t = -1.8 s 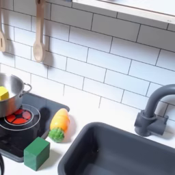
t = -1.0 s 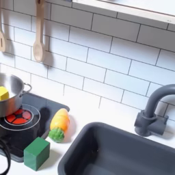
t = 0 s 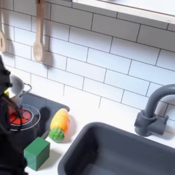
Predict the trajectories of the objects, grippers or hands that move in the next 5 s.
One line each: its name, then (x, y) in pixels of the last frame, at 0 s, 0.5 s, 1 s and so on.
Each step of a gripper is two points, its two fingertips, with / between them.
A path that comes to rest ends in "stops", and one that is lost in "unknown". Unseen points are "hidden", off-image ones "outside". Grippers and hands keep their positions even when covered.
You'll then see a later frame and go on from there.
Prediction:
gripper: outside outside/(21, 169) (4, 138)/(34, 149) (10, 123)/(39, 133) (21, 123)/(47, 132) (28, 131)/(54, 141) (28, 137)/(52, 147) (28, 143)/(52, 152) (28, 147)/(51, 157) (27, 148)/(49, 158) (27, 149)/(49, 159)

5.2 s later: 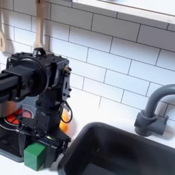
green block: (37, 154) (37, 152) (37, 150) (31, 137) (25, 123) (17, 109) (5, 94) (0, 87) hidden hidden hidden
gripper: (29, 150)/(47, 159) (32, 153)/(43, 159) (32, 148)/(43, 153) (31, 137)/(43, 141) (25, 124)/(38, 128) (15, 107)/(28, 111) (4, 92)/(17, 95) outside/(8, 87) outside outside outside

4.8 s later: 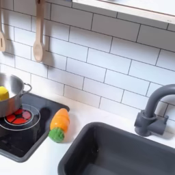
gripper: outside outside outside outside outside outside outside outside outside/(1, 82) outside/(1, 83) outside/(13, 90)

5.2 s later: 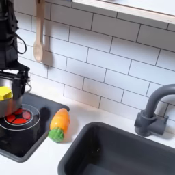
gripper: outside/(16, 92) (2, 91)/(25, 96) (15, 96)/(38, 102) (28, 98)/(51, 106) (32, 105)/(54, 113) (35, 111)/(56, 120) (39, 116)/(60, 125) (42, 121)/(62, 130) (43, 122)/(62, 131) (45, 122)/(65, 131) (46, 124)/(65, 134)

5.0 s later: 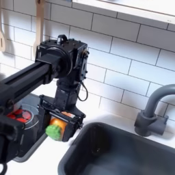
toy carrot: (59, 125) (63, 125) (64, 124) (64, 123) (63, 118) (59, 109) (54, 100) (48, 92) (37, 79) (22, 72) (8, 71)
gripper: (46, 124)/(65, 134) (50, 125)/(68, 134) (53, 126)/(64, 131) (53, 126)/(64, 131) (53, 121)/(64, 125) (50, 112)/(62, 116) (46, 105)/(58, 108) (37, 96)/(50, 100) (25, 84)/(38, 87) (8, 77)/(21, 80) outside/(8, 77)

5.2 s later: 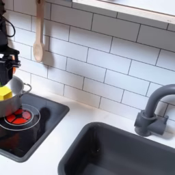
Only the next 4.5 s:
toy carrot: (3, 70) (1, 75) (0, 82) (0, 86) (0, 88) (0, 90) stops
gripper: outside/(4, 76) outside/(1, 79) outside outside outside outside outside outside outside outside

